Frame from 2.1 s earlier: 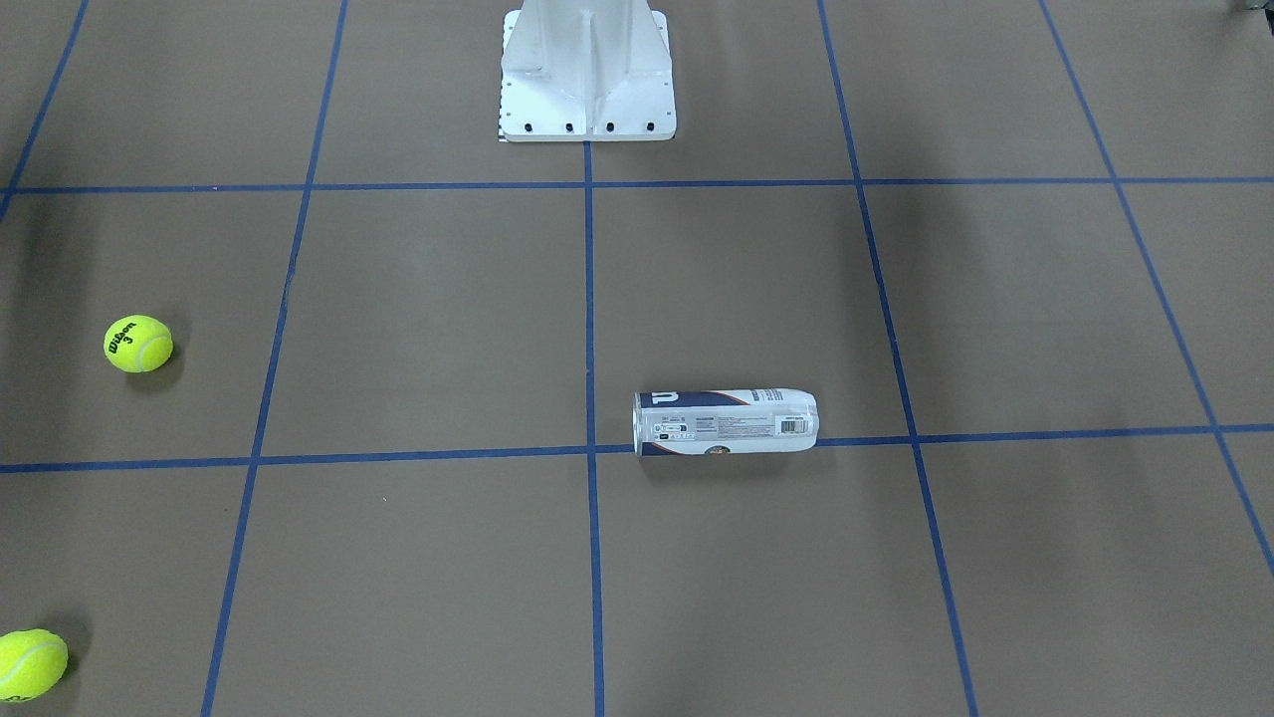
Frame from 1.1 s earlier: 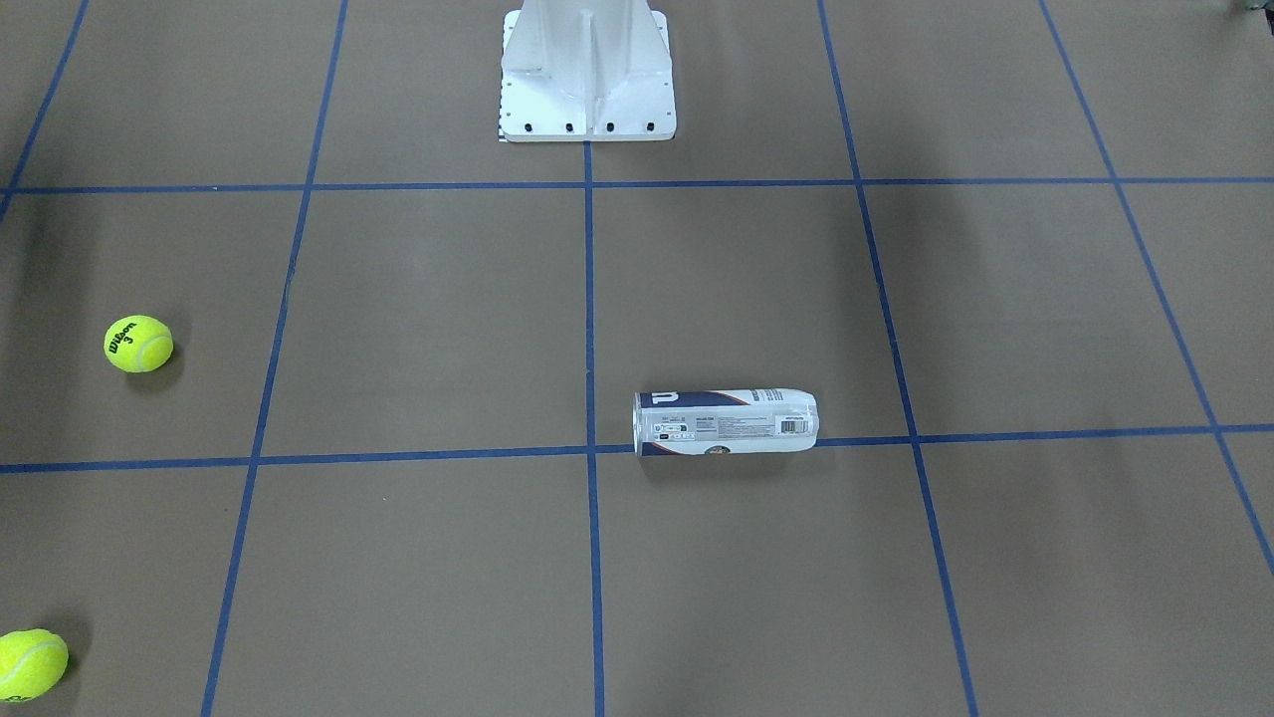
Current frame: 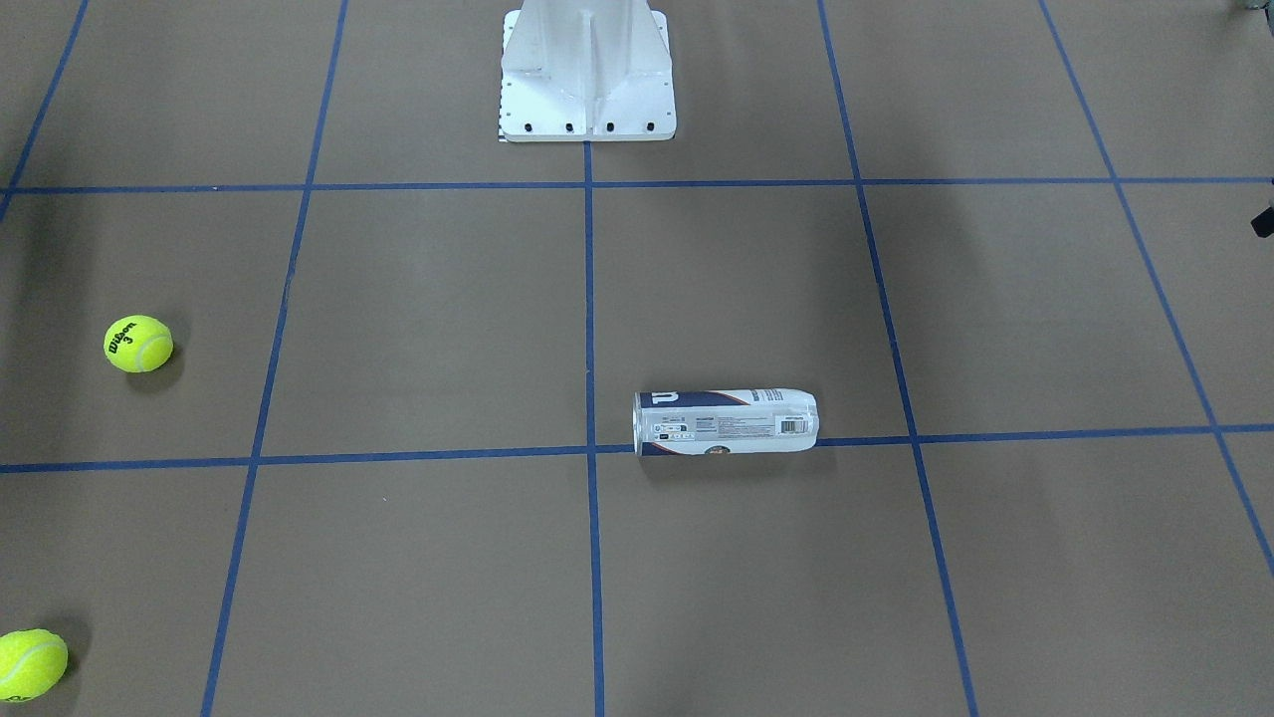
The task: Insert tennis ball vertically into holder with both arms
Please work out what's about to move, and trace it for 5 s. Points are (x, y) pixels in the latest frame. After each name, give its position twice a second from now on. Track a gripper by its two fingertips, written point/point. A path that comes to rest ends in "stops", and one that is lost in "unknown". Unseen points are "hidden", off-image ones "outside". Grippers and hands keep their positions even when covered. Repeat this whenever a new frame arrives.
robot's left gripper: outside/(1261, 234) outside/(1246, 221) (1270, 253)/(1199, 217) (1139, 290)/(1073, 239) (988, 313)/(928, 251) (835, 305)/(787, 235) (709, 327)/(673, 255) (653, 359)/(623, 291) (646, 380)/(629, 313) (652, 387)/(649, 322) (646, 404)/(648, 341)

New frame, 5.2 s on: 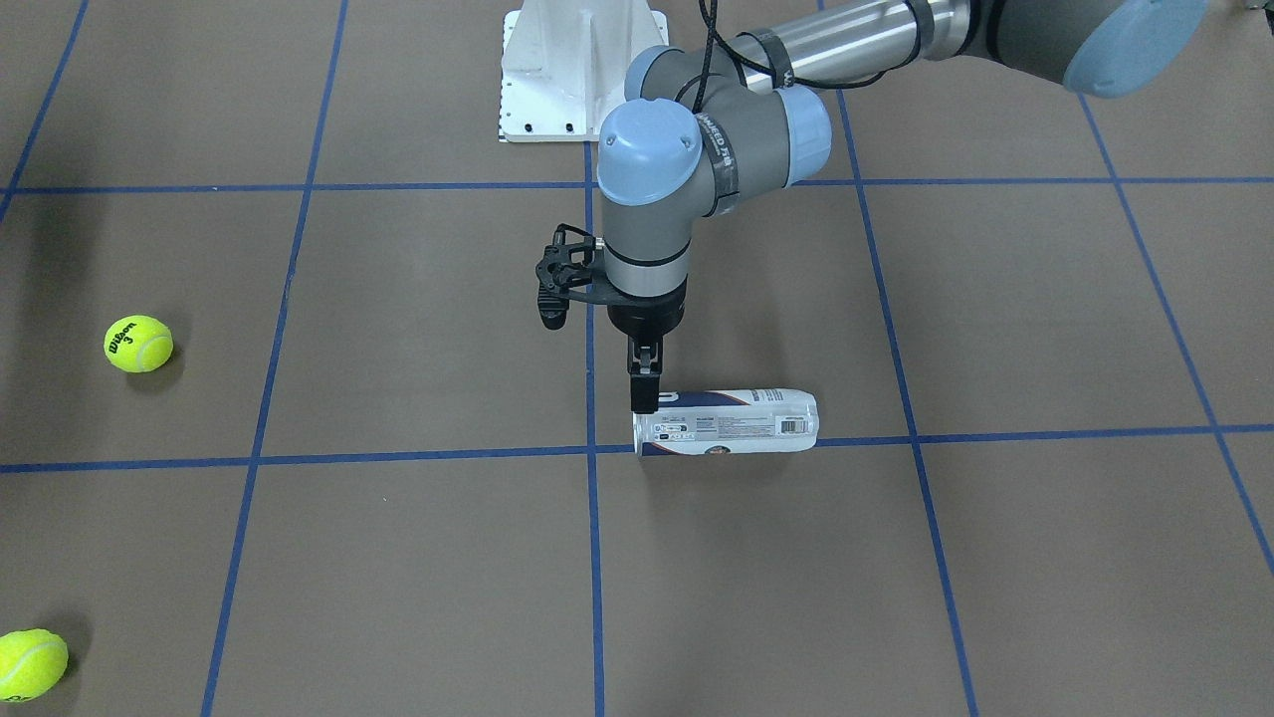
white tennis ball can: (725, 422) (725, 422) (725, 422) (725, 422) (725, 423) (726, 426) (727, 428) (698, 430) (648, 420) (598, 409) (567, 382)
robot's left gripper: (644, 419)/(645, 358) (641, 439)/(640, 379) (645, 448)/(643, 388) (642, 446)/(639, 386) (644, 462)/(641, 403) (647, 465)/(644, 406) (646, 464)/(643, 411) (626, 473)/(623, 423) (586, 470)/(574, 418) (563, 438)/(528, 382) (560, 399)/(513, 346)

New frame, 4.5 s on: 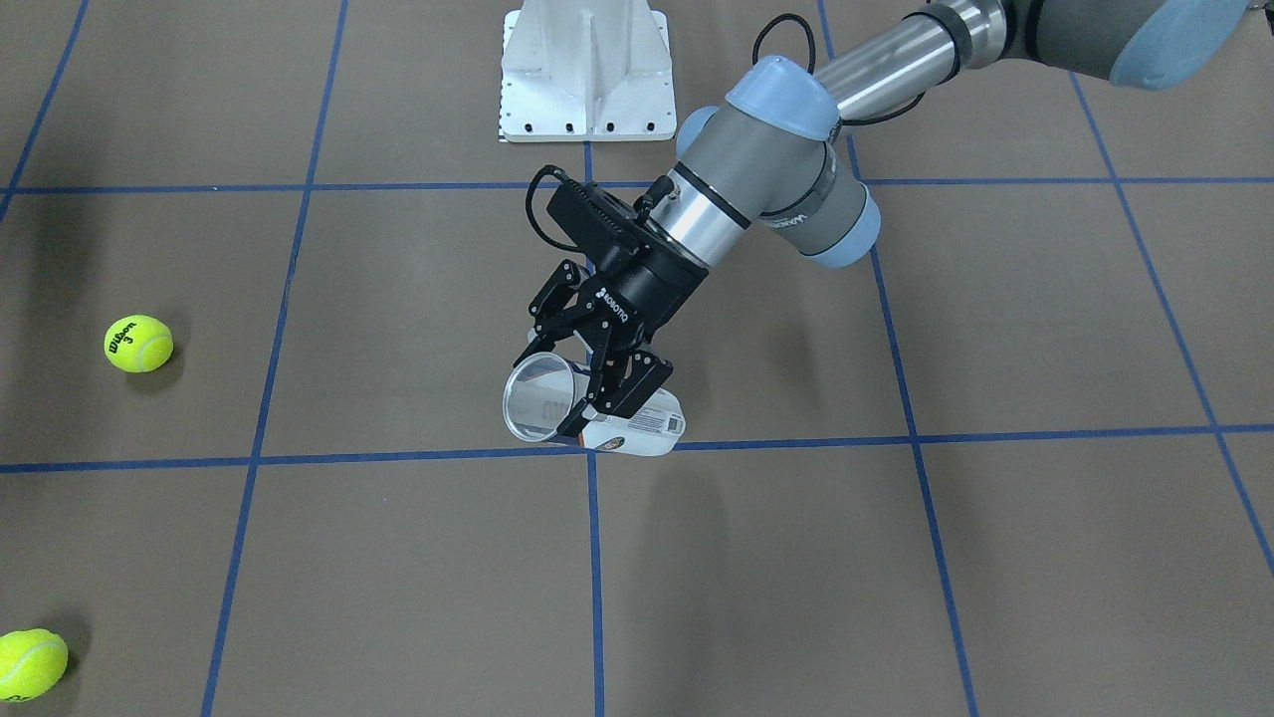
white tennis ball can: (593, 408) (564, 379) (559, 368) (555, 359) (558, 351) (562, 343) stops
robot's left gripper: (563, 434)/(526, 379) (560, 394)/(512, 343) (563, 365)/(511, 315) (575, 353)/(522, 306) (584, 340)/(534, 295) stops
robot's right gripper: outside outside outside outside (7, 330)/outside (41, 326)/outside (110, 330)/(32, 342) (149, 324)/(73, 337) (163, 329)/(87, 339) (167, 333)/(92, 343) (172, 338)/(99, 347)

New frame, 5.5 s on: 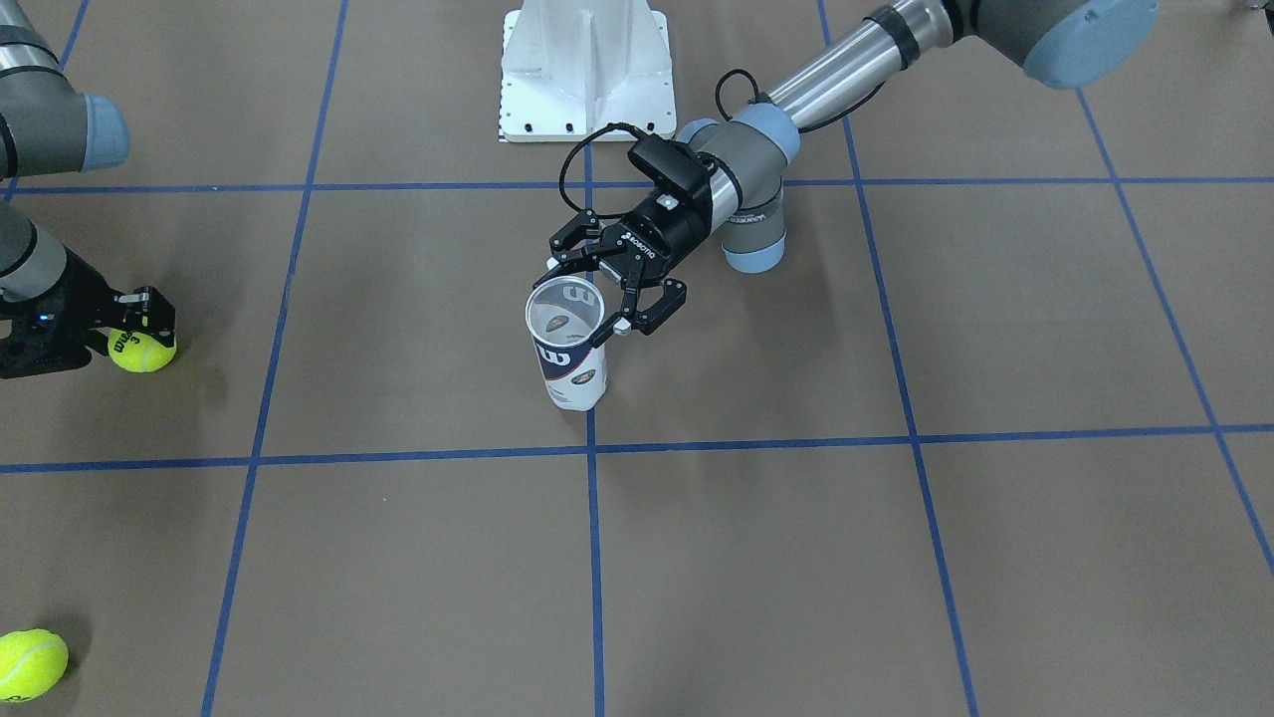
yellow tennis ball with logo: (141, 343) (177, 343) (218, 341) (321, 314) (420, 287) (487, 263) (527, 270) (544, 278) (558, 292) (566, 324) (574, 356)
robot's right gripper: (169, 343)/(111, 351) (173, 339)/(120, 346) (241, 344)/(189, 348) (381, 323)/(328, 322) (467, 283)/(413, 282) (514, 268)/(460, 268) (555, 275)/(499, 274) (580, 289)/(523, 287) (587, 289)/(531, 287) (599, 289)/(532, 285) (603, 289)/(528, 284)

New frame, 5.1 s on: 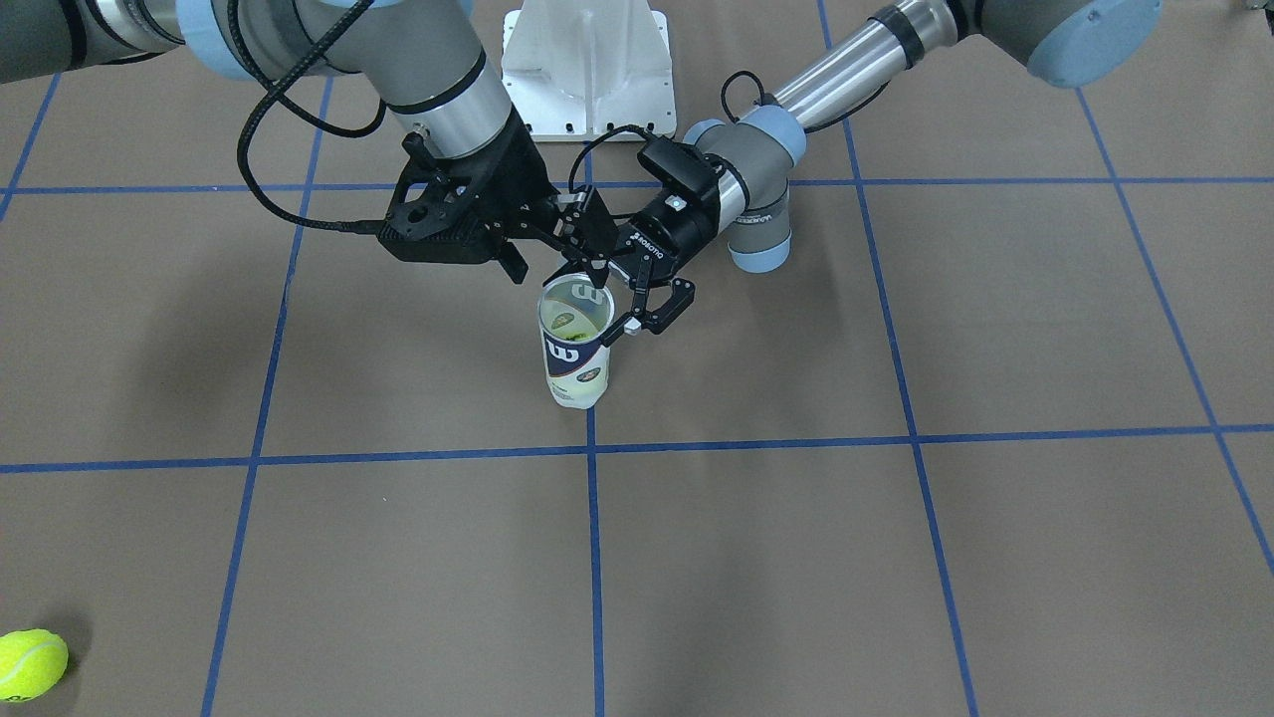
robot's left gripper: (599, 341)/(547, 295) (601, 341)/(547, 293) (602, 341)/(548, 293) (611, 341)/(557, 293) (616, 342)/(561, 295) (619, 342)/(564, 295) stops
robot's right gripper: (603, 289)/(528, 284) (584, 294)/(506, 288) (382, 393)/(301, 378) (127, 550)/(35, 536) (40, 649)/outside (53, 663)/outside (54, 666)/outside (53, 667)/outside (51, 668)/outside (41, 672)/outside (48, 687)/outside

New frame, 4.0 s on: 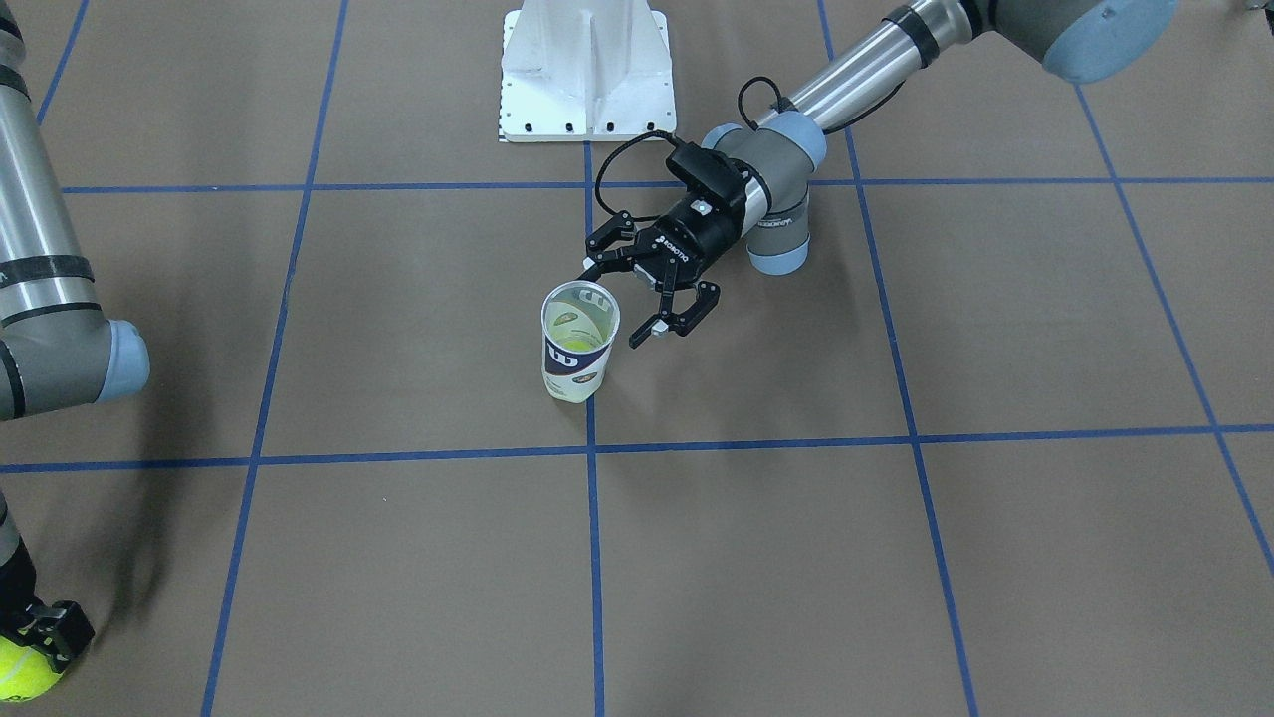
yellow tennis ball: (24, 665) (22, 672) (21, 678) (73, 621) (177, 505) (280, 390) (372, 309) (452, 264) (487, 250) (512, 241) (535, 233)
robot's left gripper: (628, 343)/(574, 295) (626, 342)/(573, 294) (625, 341)/(572, 294) (615, 333)/(563, 285) (602, 320)/(550, 271) stops
robot's right gripper: (51, 668)/outside (41, 671)/outside (48, 687)/outside (73, 661)/(10, 642) (173, 546)/(115, 522) (314, 382)/(261, 360) (431, 299)/(380, 281) (493, 265)/(442, 251) (534, 245)/(482, 233) (557, 236)/(505, 225) (571, 239)/(518, 228)

